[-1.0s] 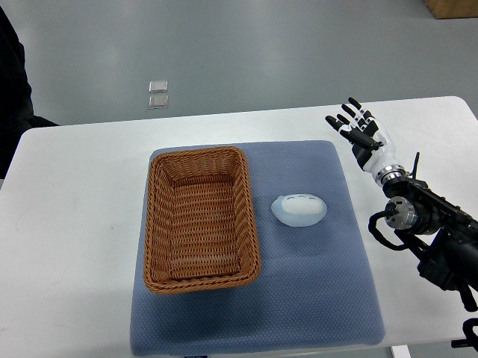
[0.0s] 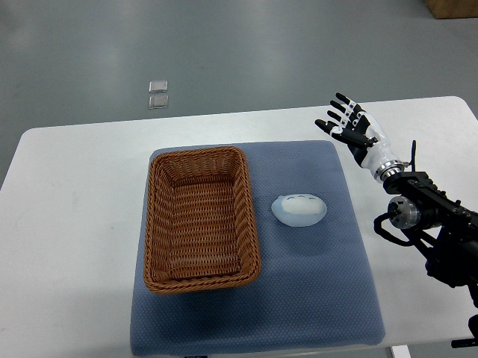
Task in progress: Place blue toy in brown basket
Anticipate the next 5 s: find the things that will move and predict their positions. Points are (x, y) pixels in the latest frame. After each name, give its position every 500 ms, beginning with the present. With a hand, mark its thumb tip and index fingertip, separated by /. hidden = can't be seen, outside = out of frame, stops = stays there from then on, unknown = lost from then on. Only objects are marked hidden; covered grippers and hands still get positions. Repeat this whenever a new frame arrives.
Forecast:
light blue plush toy: (299, 210) (299, 210) (299, 210) (299, 210) (299, 210) (302, 202) (282, 152) (229, 166) (208, 191) (214, 211) (213, 213)
white and black robot hand: (332, 134)/(337, 94) (308, 142)/(312, 95) (296, 182)/(277, 129) (313, 227)/(276, 183) (305, 228)/(272, 188) (306, 214)/(287, 188) (288, 163)/(267, 139) (238, 177)/(213, 153) (222, 188)/(191, 157) (249, 163)/(226, 119) (284, 127)/(285, 77)

